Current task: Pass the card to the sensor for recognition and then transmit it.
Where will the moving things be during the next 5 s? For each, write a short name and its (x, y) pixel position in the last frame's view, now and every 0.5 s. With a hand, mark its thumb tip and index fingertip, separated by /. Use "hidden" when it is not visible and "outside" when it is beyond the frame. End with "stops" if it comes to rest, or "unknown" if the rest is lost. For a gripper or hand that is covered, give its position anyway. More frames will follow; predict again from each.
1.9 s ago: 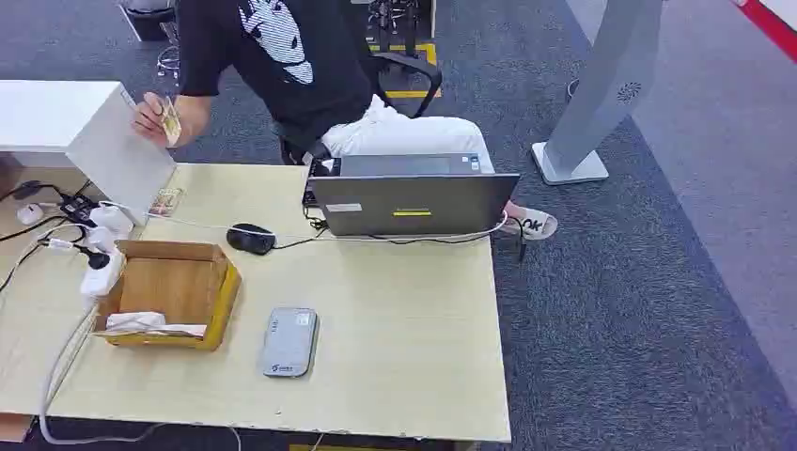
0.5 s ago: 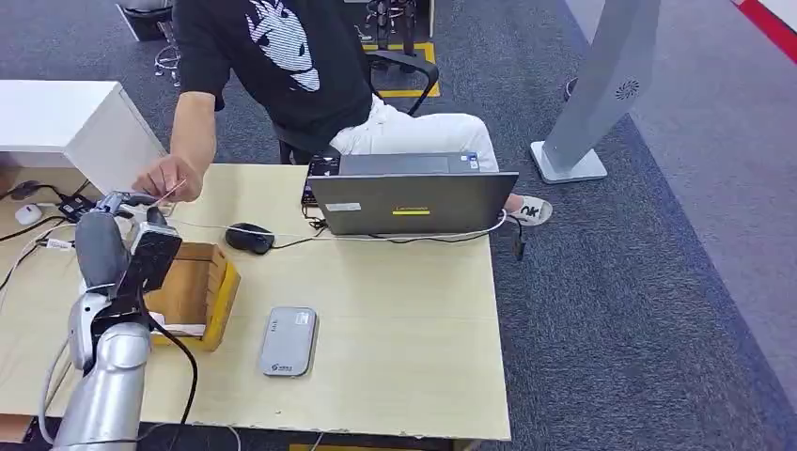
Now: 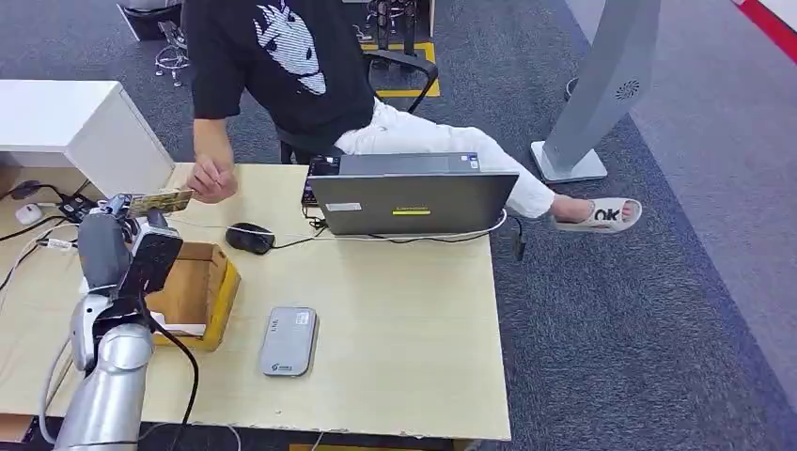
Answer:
gold patterned card: (161, 202) (214, 232) (258, 254) (269, 267) (274, 306) (278, 315) (265, 300) (224, 223) (205, 198) (189, 187) (268, 184)
grey robot hand: (151, 211)/(141, 197) (204, 238)/(197, 221) (248, 258)/(240, 238) (260, 272)/(258, 253) (268, 308)/(270, 290) (271, 316)/(275, 300) (259, 301)/(260, 283) (216, 228)/(214, 209) (201, 206)/(198, 188) (182, 196)/(178, 178) (172, 188)/(120, 102)
human hand on the left: (209, 186)/(189, 187) (250, 188)/(243, 196) (271, 184)/(267, 196) (278, 184)/(273, 196) (260, 191)/(253, 202) (253, 191)/(247, 201) (250, 194)/(240, 202) (228, 209)/(216, 222) (219, 202)/(210, 217) (199, 188)/(194, 206) (273, 181)/(283, 191)
human hand on the right: outside outside outside outside outside (457, 102)/(468, 102) (437, 153)/(448, 157) (437, 152)/(448, 156) (446, 148)/(457, 152) stops

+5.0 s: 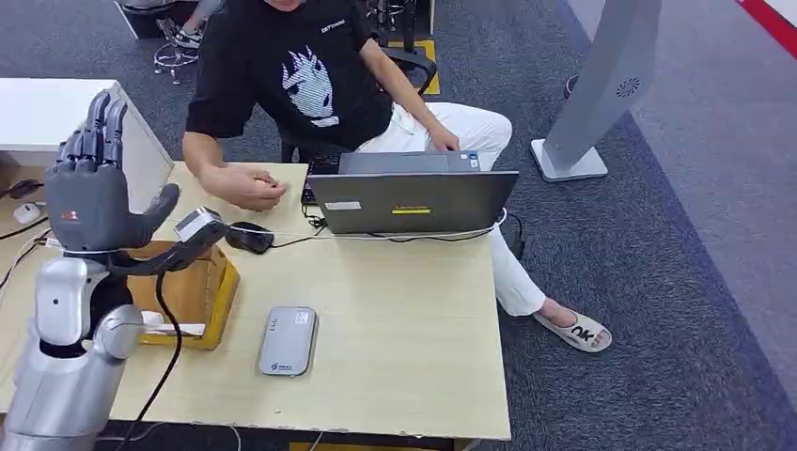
grey robot hand: (172, 188)/(120, 102) (194, 226)/(149, 143) (203, 264)/(169, 180) (188, 321)/(177, 231) (165, 374)/(174, 282) (138, 373)/(150, 284) (111, 373)/(127, 287) (124, 378)/(137, 293) (138, 378)/(149, 294) (151, 368)/(160, 296) (164, 355)/(169, 301)
human hand on the left: (273, 181)/(283, 191) (283, 194)/(290, 208) (280, 213)/(279, 230) (253, 224)/(241, 241) (222, 219)/(204, 232) (198, 225)/(172, 236) (174, 230)/(141, 239) (174, 236)/(149, 242) stops

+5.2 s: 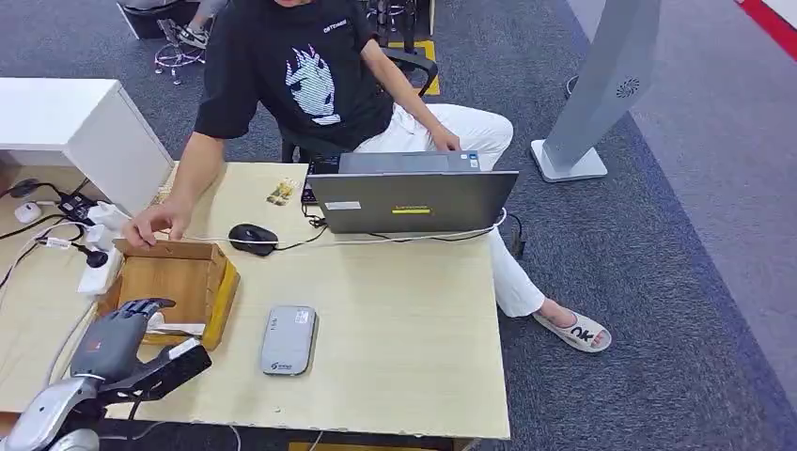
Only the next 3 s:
thin paper slip: (162, 331) (164, 329) (165, 326) (167, 324) (156, 269) (128, 223) (95, 173)
grey robot hand: (169, 350)/(173, 303) (169, 343)/(172, 307) (169, 336)/(171, 311) (168, 329)/(169, 315) (151, 275)/(148, 262) (121, 230)/(117, 219) (83, 184)/(78, 172)
human hand on the left: (174, 238)/(152, 243) (174, 238)/(152, 243) (174, 239)/(153, 243) (174, 239)/(153, 243) (163, 238)/(139, 241) (130, 214)/(111, 221) (105, 177)/(101, 196)

